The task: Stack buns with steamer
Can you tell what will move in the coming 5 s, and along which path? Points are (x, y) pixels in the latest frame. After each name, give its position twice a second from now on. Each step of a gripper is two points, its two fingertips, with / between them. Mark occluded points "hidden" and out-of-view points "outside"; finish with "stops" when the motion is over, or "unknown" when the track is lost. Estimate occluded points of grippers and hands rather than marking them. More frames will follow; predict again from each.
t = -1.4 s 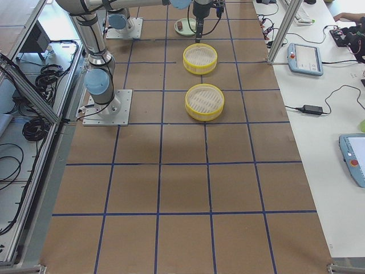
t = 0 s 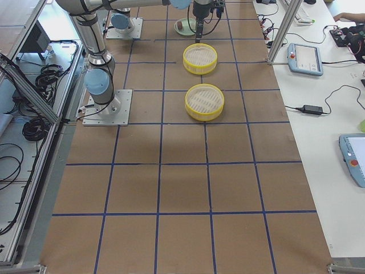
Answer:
robot's left gripper: (197, 20)/(197, 27) (194, 22)/(193, 28) (197, 21)/(196, 22) (201, 21)/(202, 22) (203, 34)/(203, 35) (204, 41)/(204, 42) (204, 39)/(207, 44) (205, 37)/(207, 42) (206, 26)/(206, 32) (195, 19)/(193, 25) (186, 20)/(185, 26)
robot's right gripper: (198, 30)/(197, 42) (198, 30)/(197, 42) (198, 30)/(197, 42) (198, 30)/(197, 42) (198, 30)/(198, 42) (199, 37)/(199, 49) (200, 75)/(201, 87) (201, 102)/(203, 115) (203, 110)/(204, 120) (203, 114)/(204, 119) (206, 115)/(206, 116)

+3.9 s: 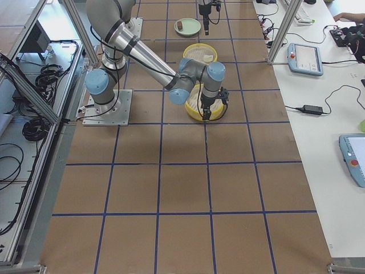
yellow steamer basket: (204, 102) (205, 100) (206, 97) (206, 87) (205, 68) (204, 53) (203, 52) (201, 51) stops
brown bun: (180, 25) (180, 25) (180, 25) (180, 25) hidden hidden hidden (195, 3) (196, 2) (196, 2) (196, 8)
robot's left gripper: (207, 27)/(207, 34) (197, 19)/(195, 25) (187, 20)/(186, 25) (183, 22)/(182, 27) (182, 23)/(181, 26) (185, 21)/(185, 22) (194, 11)/(194, 12) (198, 3)/(198, 3) (198, 2)/(198, 3) (198, 2)/(198, 3) (198, 6)/(198, 7)
robot's right gripper: (203, 108)/(204, 119) (203, 114)/(204, 119) (205, 115)/(205, 117) (209, 98)/(210, 99) (209, 73)/(209, 74) (205, 61)/(205, 62) (203, 61)/(203, 62) (201, 61)/(201, 62) (200, 62)/(200, 63) (200, 60)/(200, 64) (204, 46)/(204, 57)

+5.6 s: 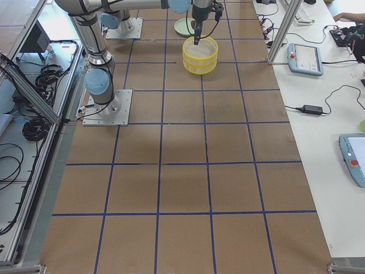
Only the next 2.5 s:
brown bun: (194, 24) (196, 32) (198, 39) (198, 43) stops
robot's left gripper: (197, 24)/(198, 25) (202, 32)/(202, 32) (202, 31)/(203, 32) (202, 26)/(203, 33) (204, 15)/(203, 22) outside

